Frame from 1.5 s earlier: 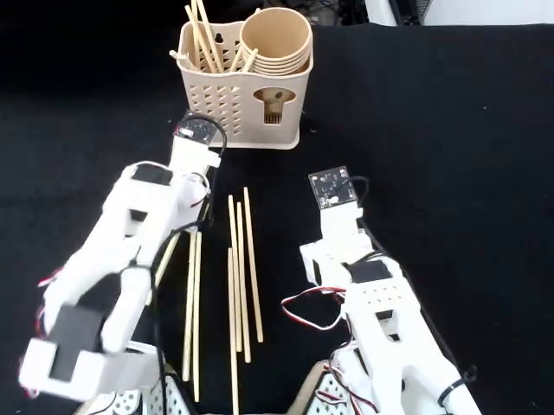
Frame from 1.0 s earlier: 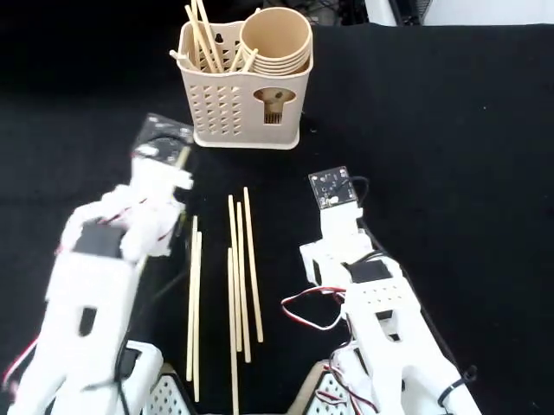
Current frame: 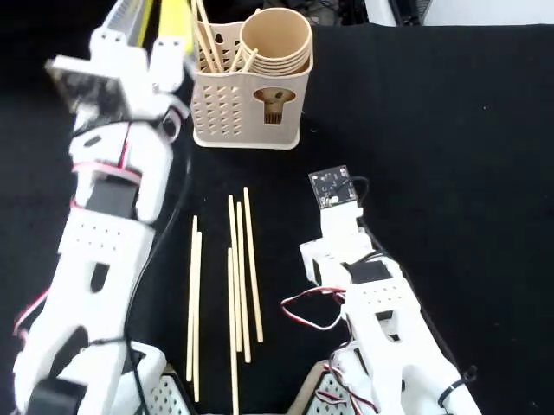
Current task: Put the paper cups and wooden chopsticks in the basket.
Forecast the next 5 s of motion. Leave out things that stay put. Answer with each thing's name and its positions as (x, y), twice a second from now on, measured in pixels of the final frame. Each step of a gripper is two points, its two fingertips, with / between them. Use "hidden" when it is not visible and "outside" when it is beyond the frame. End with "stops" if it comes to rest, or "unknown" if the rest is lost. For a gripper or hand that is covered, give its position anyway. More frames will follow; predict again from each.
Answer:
wooden chopstick: hidden hidden (197, 22) (196, 22) (189, 18) (179, 19) (168, 20) (167, 19) (170, 26) (178, 43) (197, 67)
left gripper: (156, 0)/(171, 0) (167, 0)/(180, 0) (178, 0)/(188, 0) (174, 0)/(185, 0) (163, 0)/(175, 0) (147, 0)/(160, 0) (131, 0)/(144, 0) (129, 0)/(142, 0) (138, 0)/(150, 0) (151, 10)/(161, 7) (152, 14)/(176, 8)

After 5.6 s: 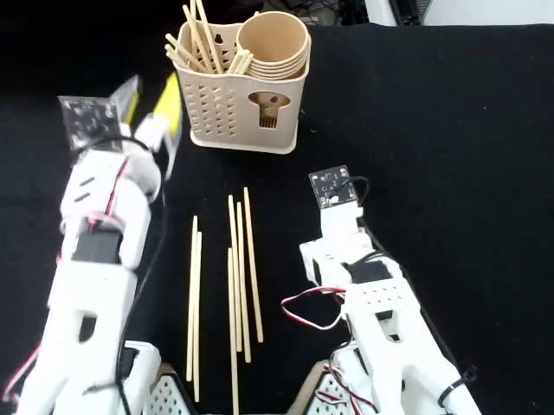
wooden chopstick: (192, 298) (192, 298) (192, 298) (190, 298) (192, 298) (193, 298) (192, 298) (185, 298) (186, 299) (186, 299) (184, 274)
wooden chopstick: (197, 316) (197, 316) (197, 316) (196, 316) (197, 316) (197, 316) (195, 315) (188, 314) (189, 315) (188, 315) (184, 290)
left gripper: (138, 75)/(174, 73) (152, 235)/(182, 238) (170, 260)/(196, 264) (186, 267)/(214, 272) (194, 266)/(220, 272) (197, 265)/(220, 271) (194, 266)/(216, 271) (184, 265)/(205, 269) (184, 271)/(207, 277) (185, 274)/(197, 278) (184, 270)/(192, 273)

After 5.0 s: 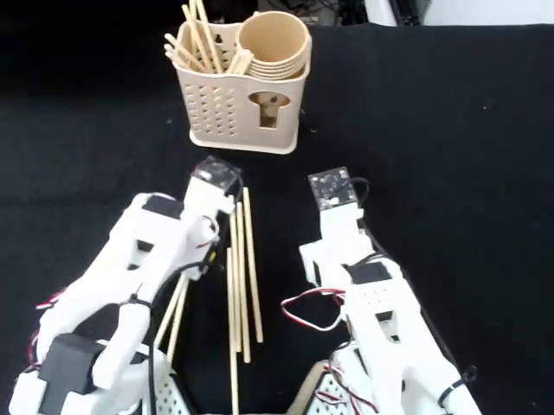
wooden chopstick: (184, 274) (189, 252) (189, 238) (184, 157) (121, 14) hidden hidden hidden (233, 67) stops
wooden chopstick: (184, 290) (185, 266) (182, 251) (183, 169) (130, 22) hidden hidden hidden (226, 82) stops
left gripper: (184, 270)/(192, 273) (188, 251)/(195, 255) (187, 239)/(194, 243) (182, 145)/(194, 149) (107, 7)/(123, 2) (146, 0)/(160, 0) (142, 47)/(164, 47) (138, 94)/(168, 94) (134, 157)/(168, 158) (133, 258)/(161, 261) (141, 270)/(168, 273)
right gripper: (329, 262)/(339, 259) (329, 262)/(339, 259) (329, 262)/(339, 259) (329, 262)/(339, 259) (329, 262)/(339, 259) (329, 262)/(339, 259) (329, 262)/(339, 259) (329, 262)/(339, 259) (325, 261)/(336, 258) (298, 260)/(312, 253) (246, 265)/(266, 251)

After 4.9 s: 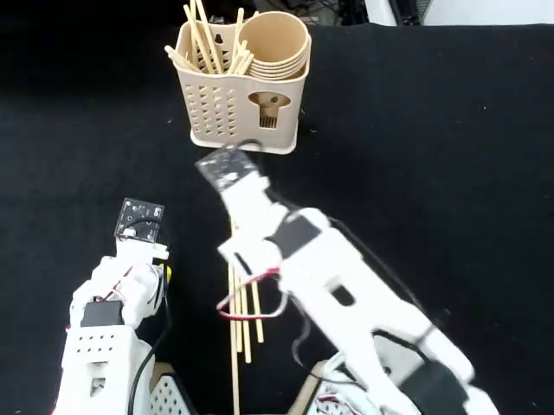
wooden chopstick: (232, 333) (232, 333) (232, 333) (240, 325) (260, 304) (274, 277) (278, 266) stops
wooden chopstick: (235, 273) (235, 273) (235, 273) (234, 267) (232, 251) (229, 238) (230, 237) stops
wooden chopstick: (243, 282) (243, 282) (243, 282) (242, 275) (239, 258) (235, 241) (233, 233) (235, 224) (242, 220) (249, 220) (273, 223)
wooden chopstick: (253, 265) (253, 265) (252, 265) (249, 261) (240, 251) (240, 242) (243, 237) (247, 233) (255, 229) (265, 225) (290, 226)
left gripper: (141, 270)/(168, 273) (141, 270)/(168, 273) (103, 255)/(128, 252) (78, 245)/(103, 237) (74, 241)/(100, 232) stops
right gripper: (250, 262)/(270, 249) (229, 278)/(252, 261) (228, 276)/(252, 259) (230, 269)/(250, 254) (235, 254)/(247, 244) (236, 246)/(243, 238) (235, 246)/(245, 233) (243, 240)/(254, 224) (253, 233)/(262, 218) (261, 228)/(268, 218) (283, 227)/(292, 215)

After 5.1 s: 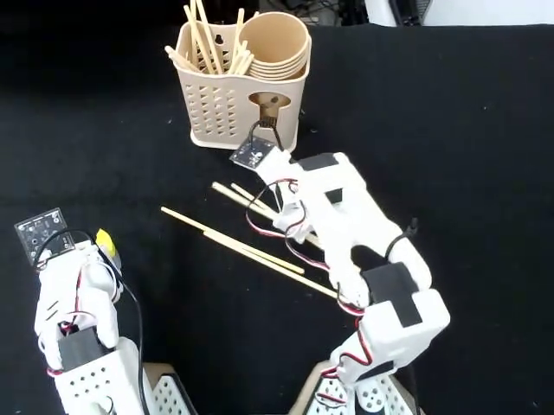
wooden chopstick: (279, 224) (276, 226) (275, 229) (275, 227) (275, 230) (274, 236) (273, 237) (273, 236) (273, 236) (272, 234) (257, 205)
wooden chopstick: (296, 227) (291, 220) (287, 217) (286, 217) (285, 217) (285, 218) (284, 223) (282, 225) (280, 227) (279, 227) (264, 202)
right gripper: (287, 227)/(298, 214) (255, 216)/(268, 201) (237, 212)/(252, 194) (239, 210)/(252, 194) (240, 206)/(252, 192) (237, 205)/(250, 190) (235, 209)/(248, 194) (234, 213)/(246, 198) (234, 216)/(245, 202) (234, 213)/(241, 205) (223, 183)/(229, 177)

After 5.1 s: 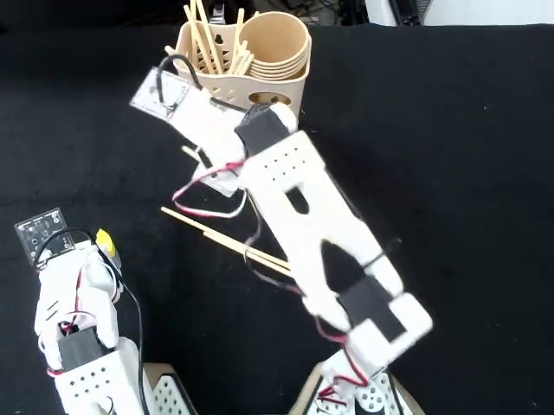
wooden chopstick: (277, 267) (277, 267) (277, 267) (277, 267) (277, 267) (277, 267) (277, 267) (277, 267) (276, 265) (272, 255) (266, 250)
wooden chopstick: (233, 240) (233, 240) (233, 240) (233, 240) (233, 240) (233, 240) (233, 240) (233, 240) (233, 238) (235, 234) (235, 228)
wooden chopstick: (254, 198) (190, 113) (203, 62) (204, 50) (202, 62) hidden (211, 85) stops
wooden chopstick: (260, 195) (196, 112) (207, 61) (208, 48) (205, 61) hidden (218, 85) stops
right gripper: (221, 176)/(227, 170) (159, 86)/(168, 78) (174, 32)/(184, 26) (176, 21)/(187, 15) (176, 25)/(195, 18) (184, 73)/(211, 62) (209, 237)/(225, 218) (222, 257)/(236, 237) (222, 250)/(234, 233) (213, 238)/(223, 224) (196, 224)/(208, 208)

